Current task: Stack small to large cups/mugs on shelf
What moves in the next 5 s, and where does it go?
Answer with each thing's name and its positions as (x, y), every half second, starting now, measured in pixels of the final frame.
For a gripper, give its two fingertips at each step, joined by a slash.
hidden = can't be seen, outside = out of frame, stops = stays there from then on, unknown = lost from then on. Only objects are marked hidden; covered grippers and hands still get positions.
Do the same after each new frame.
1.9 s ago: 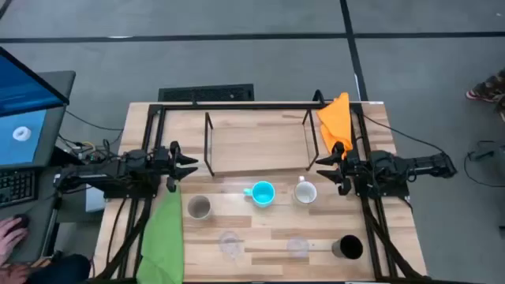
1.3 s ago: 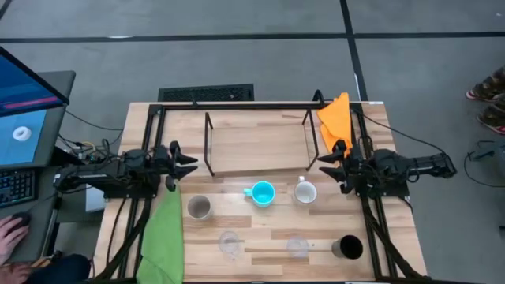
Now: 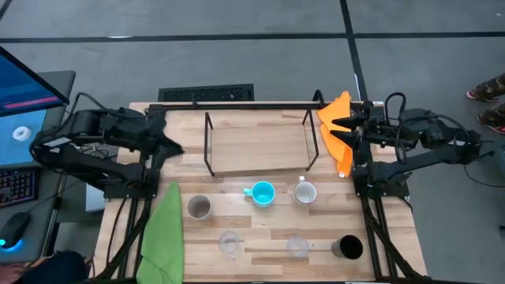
grey cup: (200, 208) (200, 208) (200, 208) (200, 208) (200, 208) (200, 208) (200, 208) (200, 208) (199, 207) (204, 207) (211, 202)
robot's left gripper: (181, 143)/(184, 147) (142, 104)/(148, 105) (208, 154)/(209, 159) (199, 190)/(202, 197) (195, 184)/(201, 199) (194, 189)/(200, 203) (192, 190)/(197, 205) (193, 191)/(197, 205) (193, 195)/(194, 197) (198, 197)/(198, 197) (204, 192)/(204, 192)
robot's right gripper: (328, 131)/(330, 121) (329, 135)/(330, 125) (331, 149)/(333, 139) (335, 158)/(336, 149) (339, 168)/(341, 157) (339, 176)/(340, 165) (340, 188)/(341, 175) (338, 190)/(339, 178) (336, 190)/(337, 177) (328, 191)/(327, 178) (295, 191)/(289, 175)

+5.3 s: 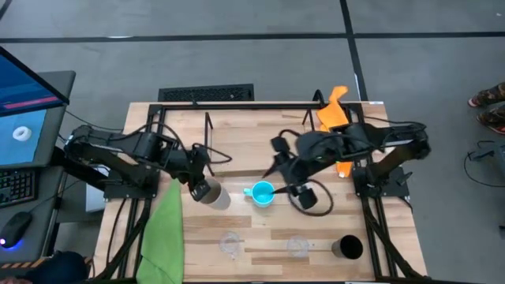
grey cup: (215, 195) (224, 151) (230, 152) (230, 148) (231, 153) stops
robot's left gripper: (207, 182)/(207, 182) (215, 144)/(215, 144) (226, 144)/(226, 144) (225, 139)/(225, 139) (225, 145)/(225, 145) (225, 145)/(225, 145) (224, 145)/(224, 146) (224, 145)/(225, 146) (224, 144)/(226, 147) (222, 142)/(227, 148) (224, 138)/(230, 146)
robot's right gripper: (269, 195)/(261, 178) (274, 193)/(266, 177) (280, 193)/(272, 177) (282, 196)/(274, 180) (284, 196)/(276, 180) stops

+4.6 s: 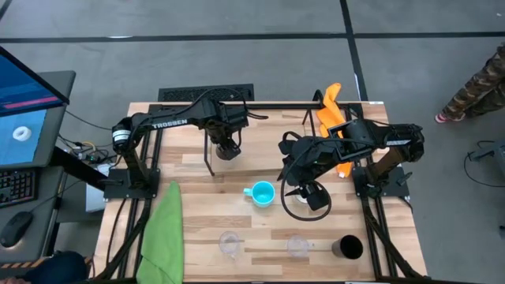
tall black cup: (347, 247) (347, 247) (347, 247) (347, 247) (347, 247) (348, 247) (346, 248) (316, 195) (286, 175) (270, 178) (269, 177)
robot's left gripper: (222, 141)/(227, 149) (224, 136)/(230, 144) (230, 123)/(236, 132) (229, 132)/(235, 142) (230, 136)/(235, 145) (230, 136)/(236, 145) (231, 136)/(237, 146) (244, 140)/(246, 152) (260, 151)/(259, 173) (267, 165)/(266, 187) (270, 176)/(267, 197)
robot's right gripper: (287, 196)/(279, 180) (287, 196)/(279, 180) (320, 187)/(318, 171) (359, 221)/(363, 209) (357, 238)/(363, 227) (355, 240)/(360, 231) (354, 237)/(354, 237) (328, 180)/(328, 180) (296, 162)/(296, 162) (281, 165)/(281, 164) (276, 163)/(276, 163)

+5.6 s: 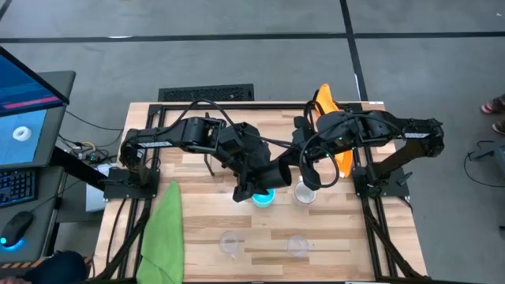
tall black cup: (268, 175) (275, 163) (278, 139) (255, 109) (219, 78) (226, 88) (233, 97) (240, 106) (242, 107) (242, 110) (243, 114)
robot's left gripper: (270, 175)/(268, 192) (278, 162)/(278, 181) (280, 137)/(283, 157) (273, 110)/(279, 131) (227, 73)/(233, 95) (237, 93)/(244, 110) (243, 99)/(251, 114) (242, 100)/(249, 115) (242, 102)/(249, 117) (237, 98)/(245, 115) (210, 97)/(220, 115)
robot's right gripper: (277, 164)/(276, 162) (286, 153)/(285, 145) (306, 133)/(305, 122) (293, 129)/(294, 119) (297, 121)/(299, 111) (282, 118)/(284, 109) (256, 99)/(261, 92) (251, 97)/(256, 91) (247, 103)/(250, 100) (247, 95)/(247, 95) (253, 87)/(253, 86)

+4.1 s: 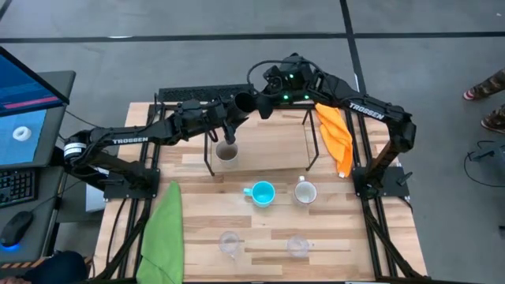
tall black cup: (242, 107) (243, 111) (243, 115) (243, 120) (242, 124) (241, 129) stops
robot's left gripper: (242, 101)/(249, 116) (231, 97)/(240, 115) (204, 95)/(214, 113) (188, 89)/(201, 106) (189, 92)/(201, 108) (189, 92)/(201, 108) (190, 93)/(201, 109) (191, 95)/(202, 111) (195, 100)/(202, 115) (177, 89)/(175, 103) (174, 92)/(169, 107)
robot's right gripper: (248, 101)/(249, 100) (248, 90)/(248, 90) (250, 92)/(250, 92) (248, 112)/(248, 112) (246, 117)/(246, 117) (245, 119)/(246, 117) (244, 120)/(246, 117) (241, 122)/(245, 116) (239, 109)/(244, 103) (247, 68)/(250, 60) (250, 64)/(253, 56)

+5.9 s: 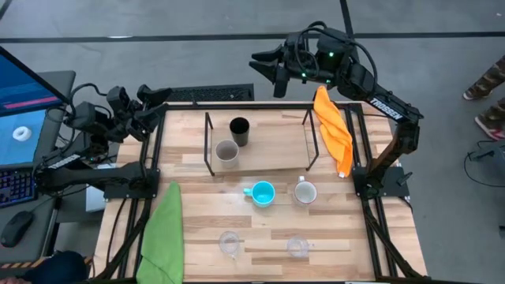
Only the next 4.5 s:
tall black cup: (240, 132) (240, 132) (240, 132) (240, 132) (240, 132) (239, 132) (232, 133) (226, 132) stops
robot's left gripper: (172, 88)/(170, 103) (173, 87)/(171, 100) (208, 96)/(216, 107) (230, 107)/(241, 118) (230, 112)/(240, 125) (227, 118)/(232, 125) (225, 123)/(226, 123) (221, 120)/(221, 120) stops
robot's right gripper: (249, 64)/(252, 56) (249, 66)/(252, 58) (273, 76)/(275, 69) (287, 92)/(290, 85) (286, 98)/(289, 91) stops

